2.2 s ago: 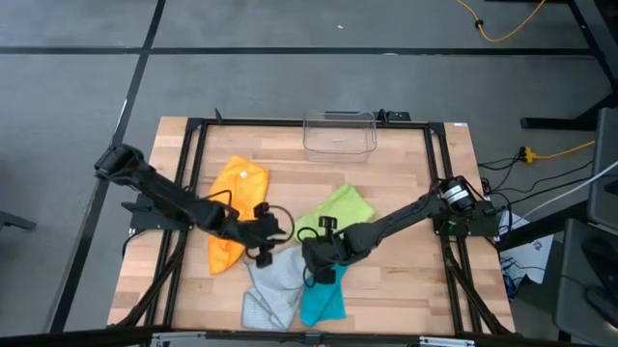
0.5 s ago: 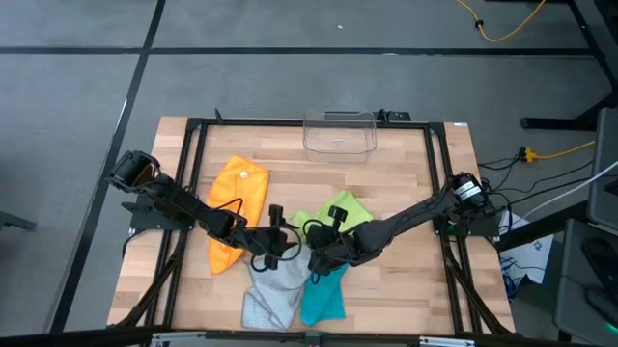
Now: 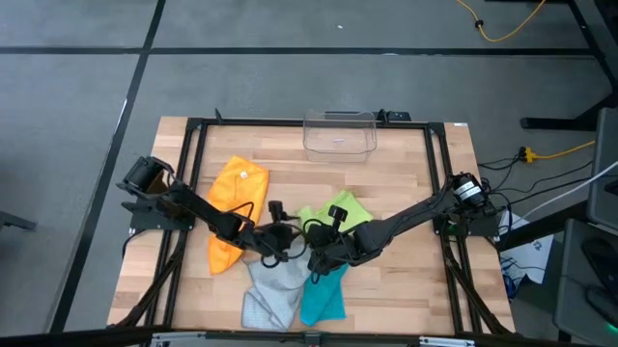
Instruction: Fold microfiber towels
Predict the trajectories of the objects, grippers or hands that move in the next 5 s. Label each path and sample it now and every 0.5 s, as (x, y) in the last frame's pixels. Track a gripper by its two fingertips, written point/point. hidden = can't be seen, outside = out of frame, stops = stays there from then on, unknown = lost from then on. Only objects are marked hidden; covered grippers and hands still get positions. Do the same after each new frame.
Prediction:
lime green towel: (333, 222) (333, 222) (332, 231) (330, 238) (330, 240) (330, 240) (330, 240) (331, 242) (331, 243) stops
robot's left gripper: (300, 217)/(302, 230) (295, 217)/(298, 230) (296, 232)/(297, 246) (294, 237)/(295, 251) (295, 234)/(295, 248) (296, 231)/(296, 244) (300, 230)/(299, 242) (299, 242)/(299, 242) (296, 267)/(296, 267) (296, 277)/(296, 279) (294, 280)/(291, 289)
robot's right gripper: (312, 233)/(312, 233) (313, 233)/(313, 233) (310, 248)/(310, 248) (312, 257)/(312, 257) (312, 257)/(312, 257) (312, 257)/(312, 257) (312, 257)/(312, 257) (312, 257)/(312, 257) (315, 259)/(315, 259) (317, 271)/(318, 265) (330, 299)/(330, 290)

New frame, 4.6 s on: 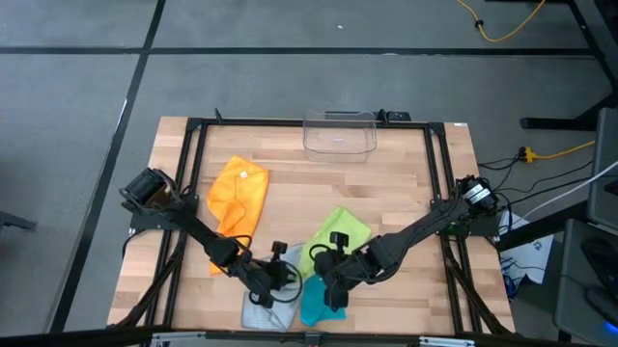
robot's right gripper: (319, 275)/(319, 268) (332, 303)/(332, 294) (325, 320)/(323, 310) (319, 314)/(315, 295) (314, 313)/(310, 294) (314, 304)/(311, 287) (316, 303)/(312, 286) (314, 300)/(313, 286) (312, 296)/(312, 289) (310, 283)/(310, 283) (309, 273)/(309, 272)

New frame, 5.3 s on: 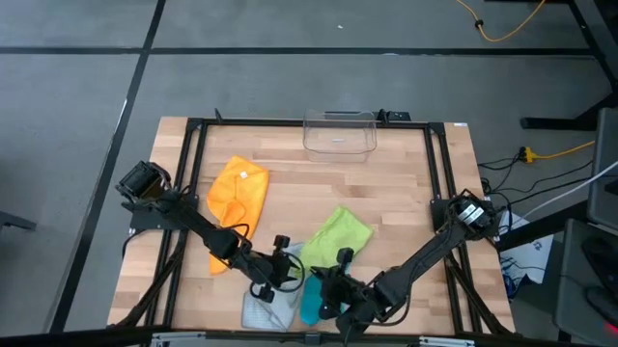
lime green towel: (333, 246) (334, 244) (335, 243) (336, 242) (335, 241) (334, 241) (336, 239) (338, 235) (340, 234) stops
robot's left gripper: (300, 269)/(297, 278) (303, 268)/(301, 277) (303, 266)/(303, 270) (299, 264)/(299, 264) (289, 261)/(289, 261) (290, 252)/(290, 252) (298, 242)/(298, 242) (311, 227)/(311, 227) (324, 216)/(324, 216) (337, 210)/(337, 210) (337, 198)/(335, 204)
robot's right gripper: (311, 269)/(311, 268) (312, 265)/(312, 264) (312, 265)/(313, 264) (317, 273)/(317, 272) (318, 276)/(318, 275) (320, 274)/(321, 273) (330, 261)/(330, 261) (344, 247)/(344, 247) (357, 231)/(358, 231) (369, 227)/(370, 227) (372, 231)/(378, 226)

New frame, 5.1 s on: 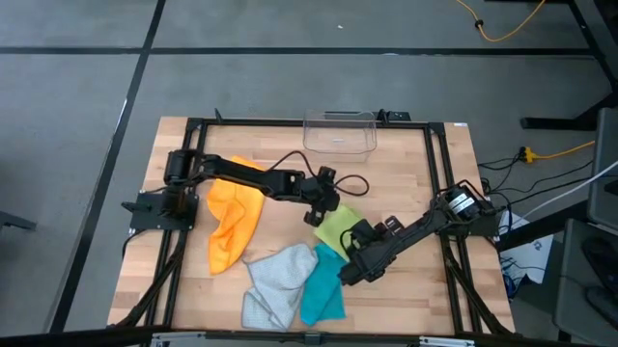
lime green towel: (345, 232) (346, 232) (346, 232) (346, 232) (347, 232) (361, 217) (373, 198) (375, 193) (374, 193) (374, 192) (382, 186)
robot's left gripper: (336, 196)/(334, 202) (302, 200)/(302, 206) (268, 210)/(268, 216) (262, 222)/(262, 228) (277, 235)/(276, 242) (277, 237)/(275, 244) (277, 237)/(275, 244) (277, 237)/(275, 244) (279, 235)/(277, 241) (284, 235)/(283, 242) (285, 234)/(283, 241)
robot's right gripper: (371, 232)/(378, 227) (365, 253)/(367, 244) (346, 258)/(349, 249) (343, 257)/(346, 247) (351, 233)/(356, 225) (362, 217)/(367, 210) (383, 189)/(388, 183) (390, 185)/(397, 178) (369, 193)/(376, 190) (361, 190)/(368, 185) (379, 180)/(387, 178)

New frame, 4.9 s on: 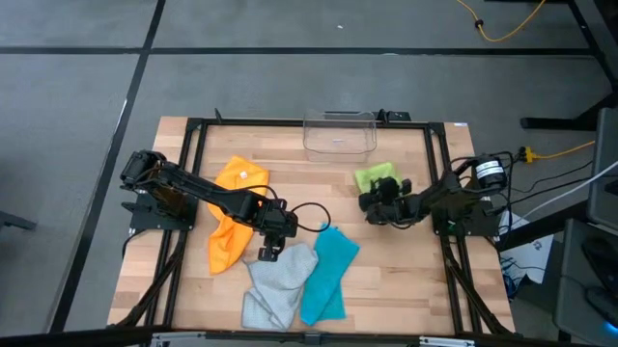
gray towel: (276, 286) (276, 286) (276, 286) (276, 286) (276, 286) (276, 286) (276, 286) (276, 287) (276, 273) (275, 237) (274, 201)
robot's left gripper: (284, 234)/(283, 241) (285, 234)/(284, 241) (289, 234)/(288, 241) (296, 230)/(295, 236) (296, 230)/(295, 236) (296, 230)/(296, 236) (297, 230)/(296, 236) (295, 249)/(293, 255) (292, 281)/(289, 287) (283, 227)/(282, 231) (271, 176)/(271, 178)
robot's right gripper: (375, 183)/(383, 180) (381, 175)/(389, 173) (369, 186)/(375, 181) (361, 222)/(362, 213) (352, 227)/(353, 220) (353, 241)/(355, 229) (355, 259)/(354, 246) (351, 253)/(352, 240) (348, 246)/(349, 233) stops

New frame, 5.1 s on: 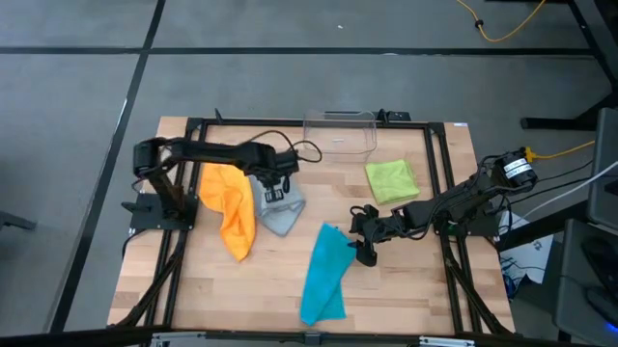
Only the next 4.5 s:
teal towel: (326, 276) (326, 276) (326, 276) (327, 275) (328, 274) (329, 272) (326, 274) (329, 250) (328, 222) (329, 253)
robot's left gripper: (274, 178)/(274, 180) (281, 222)/(281, 224) (281, 234)/(281, 234) (281, 233)/(281, 234) (282, 232)/(282, 233) (282, 232)/(282, 233) (285, 233)/(285, 234) (284, 238)/(284, 239) stops
robot's right gripper: (347, 246)/(349, 234) (348, 263)/(346, 249) (349, 264)/(348, 250) (352, 267)/(348, 253) (355, 266)/(351, 253) (348, 254)/(347, 251) (328, 243)/(328, 243) (328, 220)/(328, 220) (334, 208)/(335, 208) (328, 252)/(327, 251)

